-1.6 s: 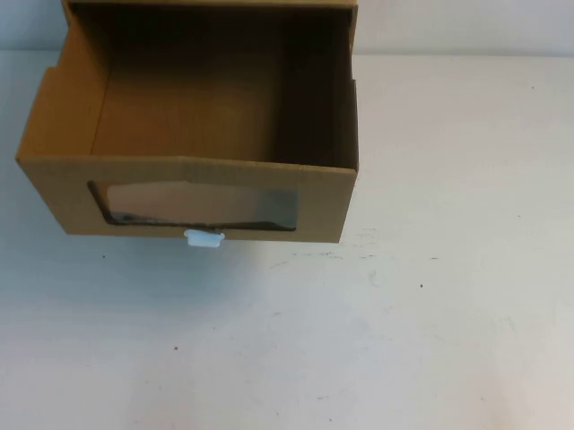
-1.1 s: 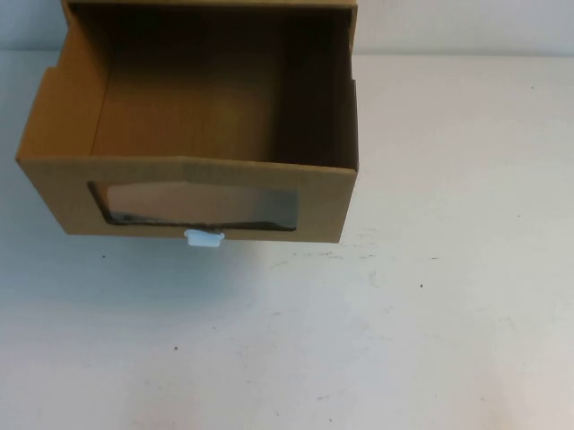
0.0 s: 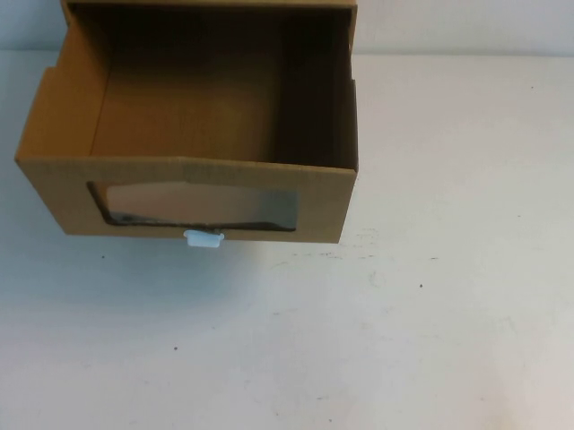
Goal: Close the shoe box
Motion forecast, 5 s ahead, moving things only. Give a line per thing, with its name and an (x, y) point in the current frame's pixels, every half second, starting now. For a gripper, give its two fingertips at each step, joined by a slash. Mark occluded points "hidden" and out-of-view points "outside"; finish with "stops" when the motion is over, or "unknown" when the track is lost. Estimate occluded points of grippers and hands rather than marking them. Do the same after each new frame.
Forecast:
black robot gripper: outside outside outside outside outside (524, 312)/(525, 326) (353, 236)/(366, 269) (223, 245)/(223, 293) (271, 280)/(282, 297) (284, 273)/(295, 291) (214, 248)/(226, 265)

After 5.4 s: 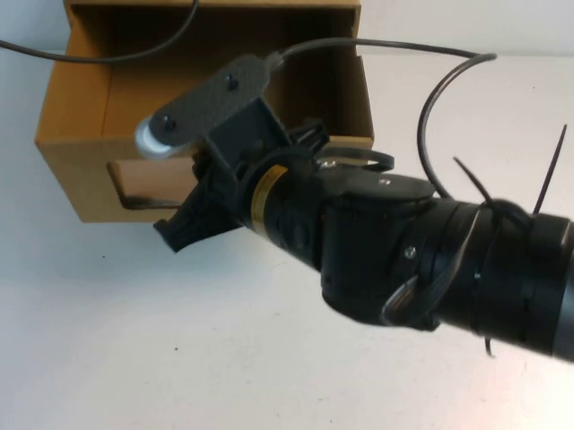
brown cardboard shoe box drawer: (207, 112) (210, 97) (213, 82) (215, 69) (215, 64) (214, 60) stops
black robot gripper: (159, 228)/(171, 245) (162, 178)/(173, 193) (165, 128)/(174, 142) (168, 86)/(176, 99) (175, 75)/(180, 90) (314, 134)/(322, 153) (517, 272)/(524, 292) (555, 327)/(555, 344) (538, 326)/(532, 343) (535, 334)/(529, 350) outside

